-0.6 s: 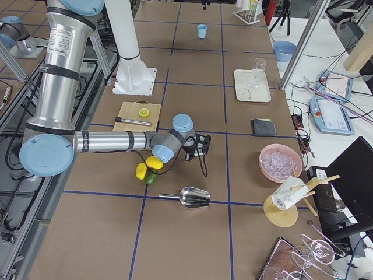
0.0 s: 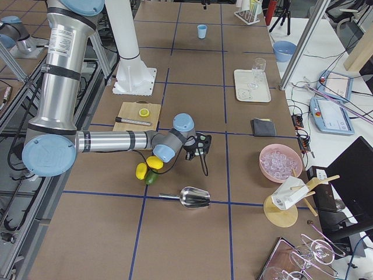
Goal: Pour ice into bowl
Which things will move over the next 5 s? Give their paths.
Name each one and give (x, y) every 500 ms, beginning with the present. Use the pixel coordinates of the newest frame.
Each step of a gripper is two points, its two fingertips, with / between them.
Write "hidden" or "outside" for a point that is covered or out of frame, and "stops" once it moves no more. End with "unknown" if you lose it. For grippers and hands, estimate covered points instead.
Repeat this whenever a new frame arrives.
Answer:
robot's left gripper: (208, 3)/(205, 8) (209, 3)/(205, 7) (209, 3)/(205, 7) (208, 3)/(205, 8) outside/(206, 4) outside stops
robot's right gripper: (194, 154)/(194, 155) (195, 151)/(195, 152) (196, 146)/(194, 154) (198, 139)/(194, 155) (201, 151)/(199, 169) (196, 170)/(197, 190) (192, 174)/(194, 194) (193, 172)/(195, 191) (197, 164)/(200, 183) (198, 163)/(200, 182) (199, 160)/(199, 179)

